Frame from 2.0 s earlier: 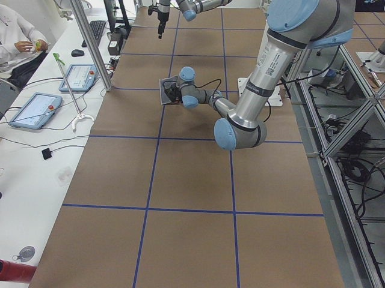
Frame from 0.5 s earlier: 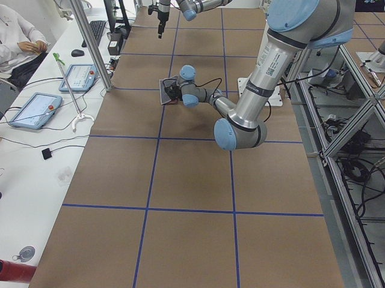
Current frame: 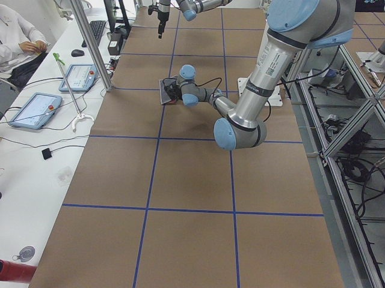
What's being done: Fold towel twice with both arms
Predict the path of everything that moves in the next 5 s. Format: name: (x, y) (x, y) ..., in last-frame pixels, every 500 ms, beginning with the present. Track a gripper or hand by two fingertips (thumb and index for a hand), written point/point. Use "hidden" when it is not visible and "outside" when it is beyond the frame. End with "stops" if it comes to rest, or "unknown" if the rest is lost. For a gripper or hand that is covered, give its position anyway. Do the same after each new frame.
robot's left gripper: (177, 97)/(177, 96) (176, 90)/(176, 89) (175, 82)/(175, 82) (175, 87)/(175, 87) (180, 99)/(180, 98) (182, 95)/(182, 95) (180, 85)/(180, 85) (177, 78)/(177, 78) (176, 75)/(176, 75) (174, 75)/(174, 74) (172, 73)/(172, 73)

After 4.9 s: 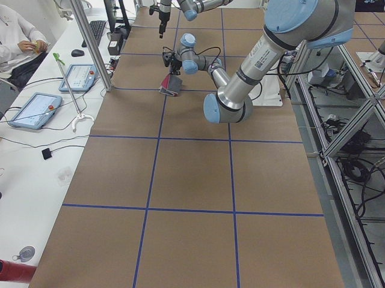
human hand on the left: (32, 43)/(37, 46) (32, 43)/(37, 46) (32, 43)/(37, 46) (32, 43)/(37, 46) (32, 43)/(37, 47) (32, 43)/(37, 47) (21, 31)/(24, 34) (7, 17)/(9, 19) (9, 20)/(11, 22) (19, 31)/(23, 34) (28, 41)/(32, 44)
robot's left gripper: (172, 73)/(172, 73) (169, 72)/(169, 72) (165, 75)/(165, 75) (163, 73)/(163, 73) (163, 74)/(163, 74) (162, 76)/(161, 73) (163, 77)/(159, 68) (164, 76)/(160, 65) (163, 82)/(162, 72) (158, 102)/(161, 91) (141, 133)/(149, 121)
robot's right gripper: (162, 40)/(164, 34) (162, 40)/(164, 34) (162, 40)/(164, 34) (162, 40)/(164, 34) (162, 40)/(164, 34) (162, 40)/(164, 34) (162, 40)/(164, 34) (163, 39)/(165, 34) (165, 33)/(166, 27) (172, 19)/(171, 13) (180, 6)/(179, 1)

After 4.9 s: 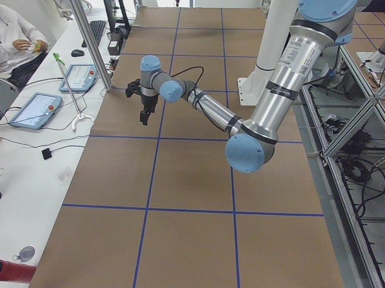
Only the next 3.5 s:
robot's left gripper: (144, 126)/(152, 114) (134, 164)/(146, 149) (153, 210)/(162, 189) (163, 220)/(170, 198) (163, 210)/(170, 188) stops
robot's right gripper: (179, 8)/(177, 3) (184, 3)/outside (187, 3)/outside stops

